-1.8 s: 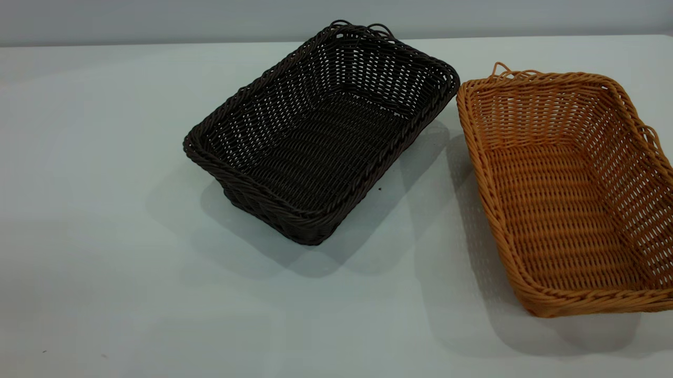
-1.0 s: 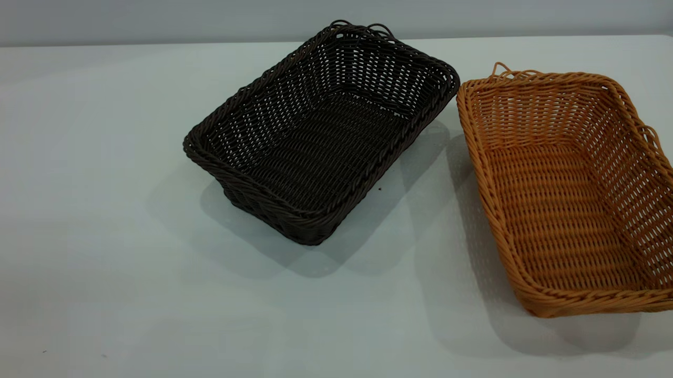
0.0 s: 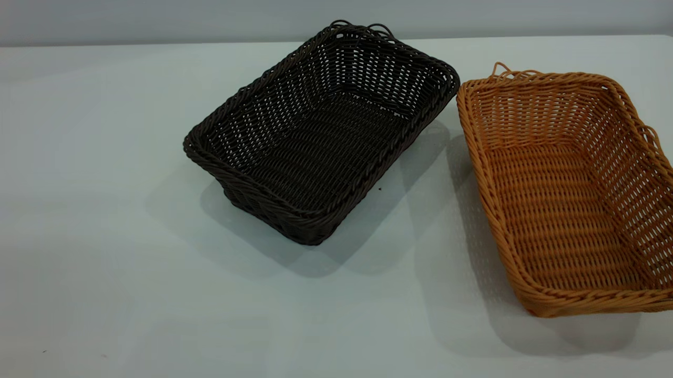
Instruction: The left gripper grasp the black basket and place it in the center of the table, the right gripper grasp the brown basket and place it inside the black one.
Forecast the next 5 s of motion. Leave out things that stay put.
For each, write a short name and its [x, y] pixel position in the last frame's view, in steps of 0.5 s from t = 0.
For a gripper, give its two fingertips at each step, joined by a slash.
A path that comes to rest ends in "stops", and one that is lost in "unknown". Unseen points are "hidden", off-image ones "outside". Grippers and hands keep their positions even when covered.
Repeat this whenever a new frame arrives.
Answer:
black wicker basket: [321, 133] [321, 133] [321, 133] [321, 133] [321, 133] [283, 97] [248, 66] [234, 56] [232, 57] [223, 62] [214, 66]
brown wicker basket: [575, 195] [575, 195] [575, 195] [575, 195] [575, 195] [576, 195] [577, 195] [577, 195] [569, 188] [542, 166] [516, 144]
robot's left gripper: outside outside outside [197, 13]/[237, 28] [265, 79]/[297, 95] [276, 105]/[280, 107] [198, 5]/[202, 7] [194, 5]/[199, 7] [194, 5]/[199, 7] [194, 5]/[199, 7] outside
robot's right gripper: outside outside outside outside outside [661, 170]/outside [568, 211]/[630, 274] [567, 262]/[623, 314] [572, 294]/[626, 341] [598, 273]/[633, 303] [631, 249]/[637, 253]

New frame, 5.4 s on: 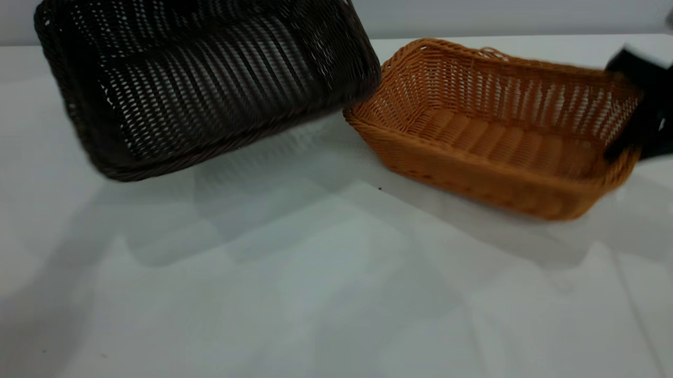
black wicker basket: [207, 69] [220, 113] [282, 183] [286, 185] [289, 186] [289, 185] [288, 183] stops
brown wicker basket: [496, 128] [530, 59] [520, 56] [513, 31] [424, 42] [285, 101] [277, 135] [282, 140] [287, 146] stops
robot's left gripper: [192, 5]/[195, 8] [243, 56]/[241, 60] [304, 119]/[302, 125] [308, 99]/[305, 127] outside outside outside outside outside outside outside
robot's right gripper: [610, 167]/[615, 171] [651, 68]/[655, 72] [648, 65]/[653, 68] [657, 42]/[661, 46] [587, 23]/[592, 27] [419, 104]/[425, 107] [411, 131]/[417, 134] [395, 117]/[433, 138] [438, 20]/[485, 42] outside outside

